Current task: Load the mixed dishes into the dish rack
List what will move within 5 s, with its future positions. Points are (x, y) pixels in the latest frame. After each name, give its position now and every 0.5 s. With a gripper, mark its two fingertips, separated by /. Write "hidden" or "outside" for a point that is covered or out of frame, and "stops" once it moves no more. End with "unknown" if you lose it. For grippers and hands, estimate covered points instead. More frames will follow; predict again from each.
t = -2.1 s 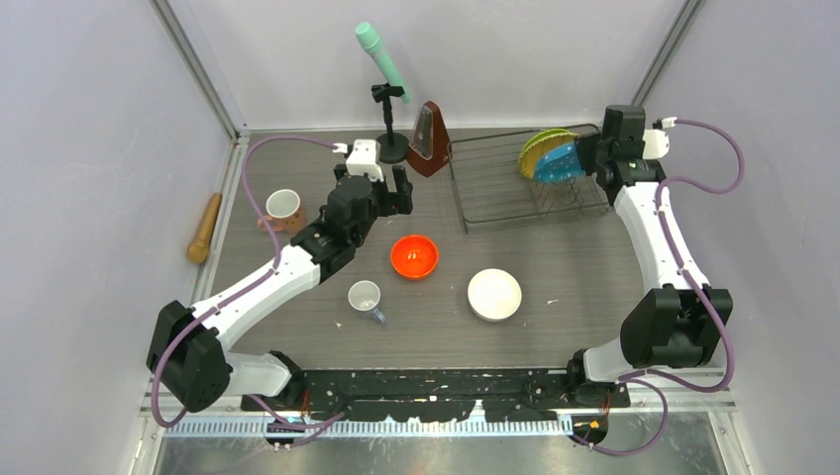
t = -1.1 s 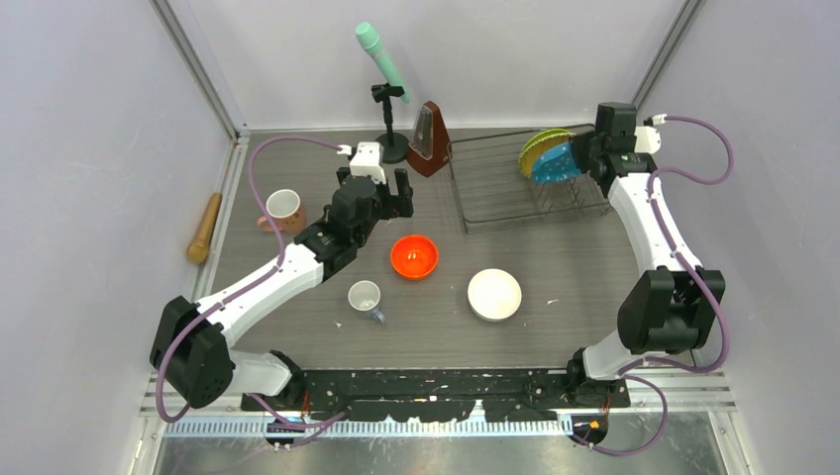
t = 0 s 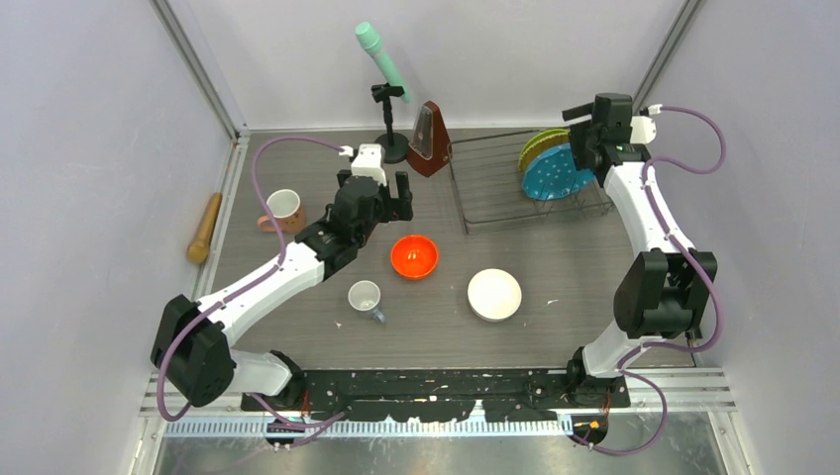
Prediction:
orange bowl: (415, 256) (415, 256) (415, 256) (415, 256) (412, 236) (419, 216) (422, 208) (423, 206) (429, 200) (474, 163) (495, 156)
robot's left gripper: (373, 192)/(411, 194) (372, 212)/(406, 214) (383, 238)/(410, 241) (385, 252)/(402, 254) (394, 241)/(395, 241) (405, 218)/(406, 218) (411, 211)/(412, 211) (410, 210)/(411, 209) (401, 209)/(415, 203) (393, 208)/(416, 202) (436, 202)/(463, 197)
robot's right gripper: (566, 116)/(574, 149) (536, 137)/(552, 166) (487, 211)/(511, 230) (471, 219)/(495, 236) (459, 224)/(483, 237) (439, 211)/(458, 220) (432, 204)/(447, 214) (431, 206)/(442, 216) (433, 205)/(448, 215) (464, 160)/(490, 164) (492, 160)/(522, 155)

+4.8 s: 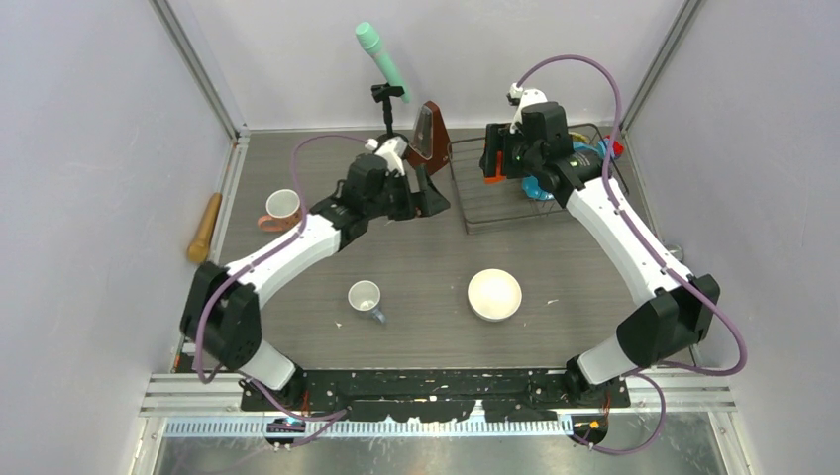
blue dotted plate: (555, 175) (553, 176) (546, 181) (537, 188) (529, 193) (522, 197) (521, 197) stops
orange bowl: (495, 157) (496, 154) (490, 159) (471, 174) (453, 187) (437, 198) stops
wire dish rack: (535, 177) (533, 178) (526, 182) (513, 189) (500, 195) (490, 201) stops
yellow plate: (556, 156) (555, 158) (548, 164) (536, 172) (526, 179) (517, 185) (516, 185) (515, 185) (513, 185) hidden hidden
green plate: (553, 151) (552, 152) (545, 159) (534, 167) (524, 174) (516, 180) (515, 180) (514, 180) (512, 180) hidden hidden
robot's left gripper: (420, 206)/(447, 202) (447, 203)/(462, 199) (447, 203)/(449, 202) (415, 219)/(416, 219) (388, 212)/(406, 208) (356, 216)/(375, 211) (350, 224)/(371, 219) (351, 234)/(372, 230) (345, 245)/(378, 240) (348, 249)/(383, 242) (357, 249)/(389, 244)
robot's right gripper: (483, 163)/(512, 160) (498, 153)/(528, 147) (480, 169)/(504, 154) (461, 189)/(476, 166) (445, 211)/(449, 184) (445, 208)/(445, 181) (442, 217)/(440, 183) (435, 223)/(436, 187) (422, 184)/(450, 157) (441, 205)/(475, 197) (458, 287)/(490, 279)

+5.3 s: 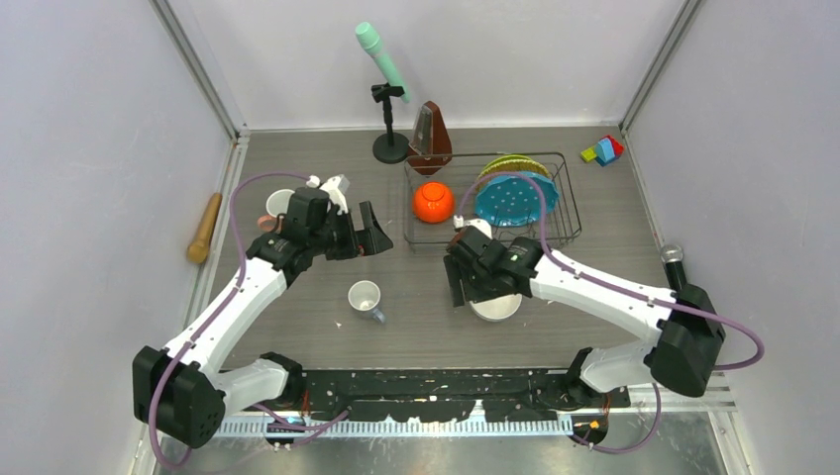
white bowl: (494, 294) (492, 296) (468, 282) (448, 226) (424, 210) (419, 209) (422, 204) (431, 199) (438, 208) (442, 218) (439, 222)
robot's left gripper: (359, 248)/(391, 242) (358, 248)/(390, 243) (383, 257)/(408, 251) (392, 233)/(414, 238) (400, 213)/(428, 230) (404, 208)/(427, 224) (407, 206)/(431, 222) (415, 198)/(440, 216) (434, 192)/(459, 213) (435, 202)/(457, 226) (429, 209)/(449, 233)
robot's right gripper: (456, 298)/(484, 292) (466, 303)/(469, 303) (449, 284)/(449, 284) (441, 217)/(441, 218) (422, 195)/(423, 195) (420, 193)/(420, 194) (424, 184)/(427, 191) (455, 162)/(467, 186) (507, 157)/(528, 178) (527, 165)/(552, 187) (530, 165)/(555, 187)

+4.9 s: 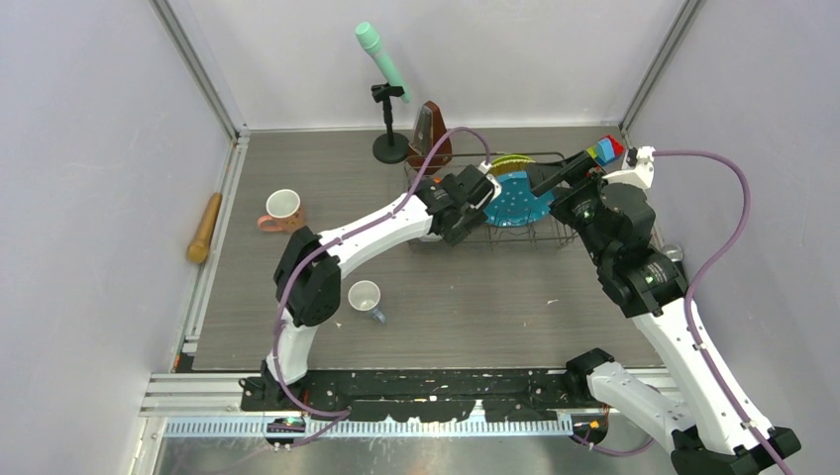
robot's left gripper: (430, 209)/(450, 233) (432, 205)/(457, 234) (437, 212)/(461, 239) (445, 228)/(446, 230) (448, 242)/(448, 243) (455, 242)/(455, 243) (469, 235)/(470, 236) (449, 225)/(453, 227) (371, 210)/(405, 211) (362, 227)/(391, 222) (366, 225)/(393, 219)
robot's right gripper: (530, 165)/(555, 187) (530, 165)/(555, 187) (530, 166)/(556, 188) (524, 176)/(551, 196) (522, 180)/(550, 199) (510, 193)/(539, 211) (510, 193)/(539, 211) (501, 196)/(532, 214) (454, 193)/(489, 205) (421, 209)/(457, 212) (423, 214)/(459, 213)

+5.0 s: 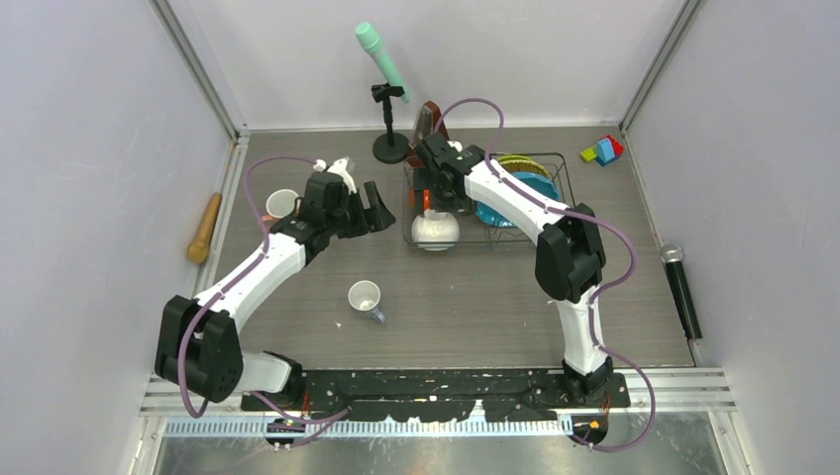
white bowl: (434, 230) (434, 229) (433, 229) (435, 227) (438, 226) (443, 226) (448, 227) stops
robot's left gripper: (367, 225)/(394, 218) (374, 227)/(400, 220) (379, 226)/(402, 218) (380, 224)/(402, 217) (382, 224)/(403, 218) (385, 220)/(405, 215) (386, 219)/(407, 214) (383, 221)/(406, 216) (398, 205)/(420, 202) (422, 211)/(442, 208) (428, 214)/(444, 211)
robot's right gripper: (423, 215)/(459, 214) (420, 221)/(455, 222) (437, 216)/(446, 216) (435, 214)/(447, 214) (444, 214)/(444, 214) (447, 201)/(447, 201) (430, 204)/(466, 205) (432, 231)/(468, 227) (434, 226)/(470, 226) (450, 194)/(479, 213) (462, 214)/(468, 218)

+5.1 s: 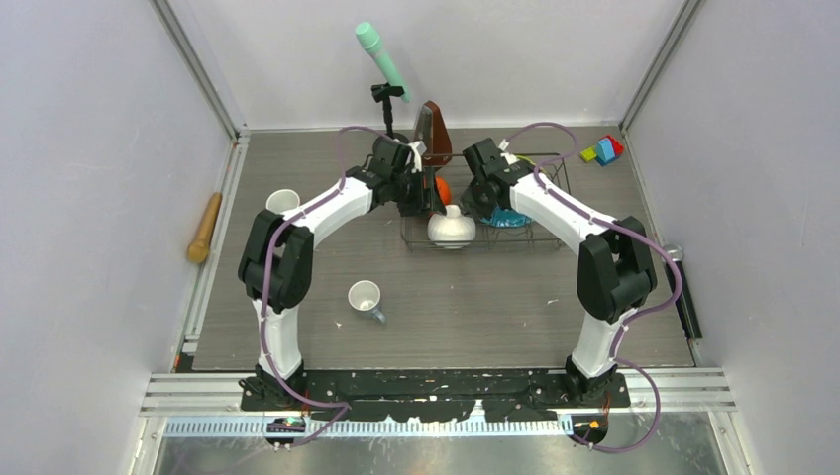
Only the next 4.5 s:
white bowl: (451, 227) (452, 227) (454, 228) (457, 228) (457, 228) (455, 227) (449, 227) (433, 226) (427, 225) (426, 223)
robot's left gripper: (429, 214)/(445, 211) (437, 208)/(442, 207) (447, 208)/(448, 208) (431, 199)/(439, 198) (421, 210)/(450, 203) (429, 209)/(457, 199) (390, 195)/(423, 189) (382, 224)/(407, 215) (402, 214)/(403, 213) (401, 213)/(402, 212)
robot's right gripper: (463, 213)/(465, 214) (456, 215)/(456, 215) (440, 217)/(440, 217) (443, 208)/(476, 217) (456, 206)/(489, 223) (455, 198)/(483, 219) (438, 202)/(468, 221) (420, 205)/(450, 222) (427, 212)/(460, 225) (417, 213)/(449, 227)

